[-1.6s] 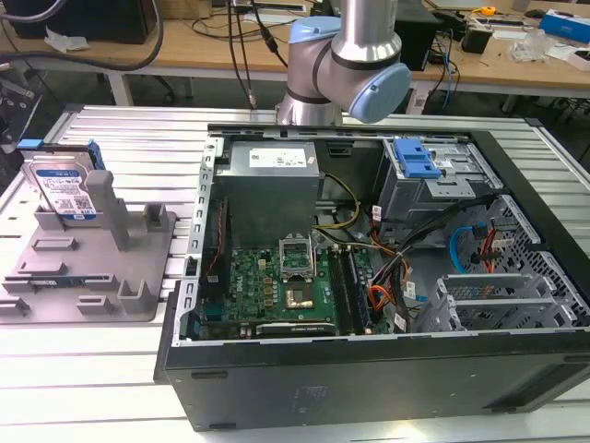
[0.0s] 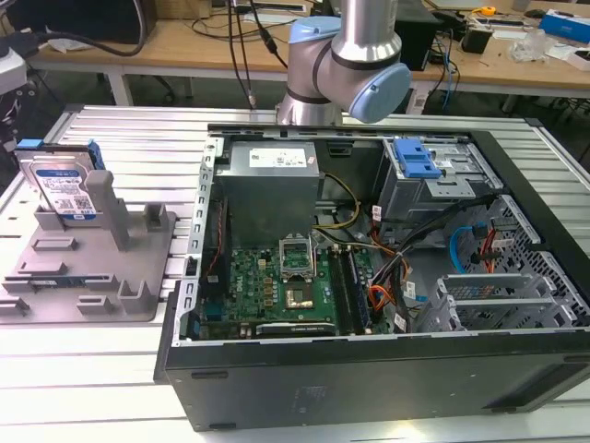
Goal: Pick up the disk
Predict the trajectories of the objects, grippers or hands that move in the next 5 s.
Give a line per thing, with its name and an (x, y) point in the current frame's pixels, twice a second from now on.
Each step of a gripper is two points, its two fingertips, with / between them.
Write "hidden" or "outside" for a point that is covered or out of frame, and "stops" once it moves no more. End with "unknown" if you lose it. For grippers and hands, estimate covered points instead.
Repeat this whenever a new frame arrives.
black two-finger gripper: (22, 169)/(3, 172) (28, 166)/(5, 168) (33, 162)/(7, 164) (32, 162)/(10, 162) (31, 162)/(12, 159) (28, 162)/(17, 156) (25, 161)/(21, 152) (25, 159)/(24, 149) (25, 153)/(31, 141) (26, 146)/(39, 129) (27, 138)/(48, 118)

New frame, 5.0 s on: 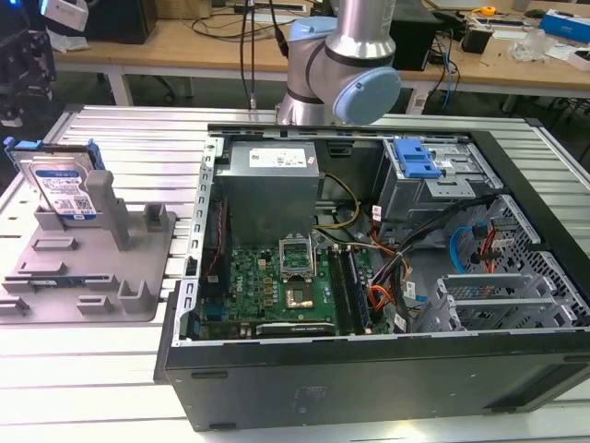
black two-finger gripper: (27, 138)/(48, 118) (24, 140)/(45, 119) (21, 141)/(42, 121) (18, 142)/(39, 122) (16, 144)/(36, 124) (17, 148)/(37, 127) (19, 152)/(39, 132) (20, 157)/(40, 136) (22, 161)/(42, 139) (24, 164)/(43, 142) (26, 167)/(45, 145)

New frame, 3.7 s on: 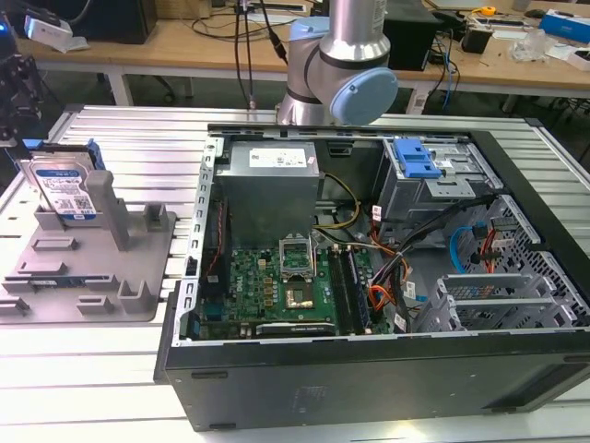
black two-finger gripper: (21, 159)/(41, 138) (23, 162)/(42, 140) (25, 165)/(44, 143) (27, 168)/(45, 146) (29, 171)/(46, 149) (31, 173)/(47, 152) (33, 174)/(46, 156) (36, 174)/(43, 162) stops

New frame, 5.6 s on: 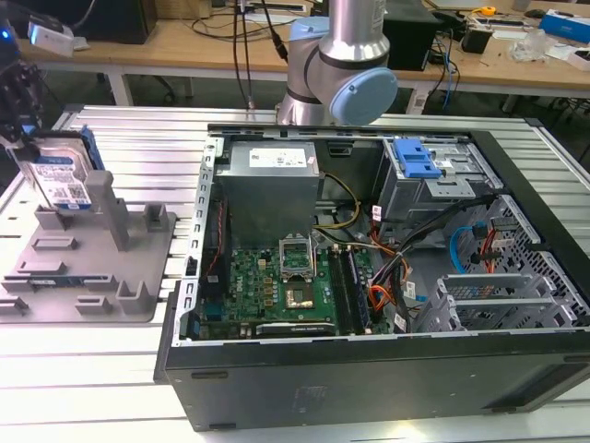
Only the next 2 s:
hard disk in blue caddy: (62, 172) (54, 155) (46, 136) (37, 117) (28, 99)
black two-finger gripper: (29, 161)/(35, 150) (18, 139)/(25, 129) (8, 118)/(14, 108) (0, 101)/(6, 90) outside

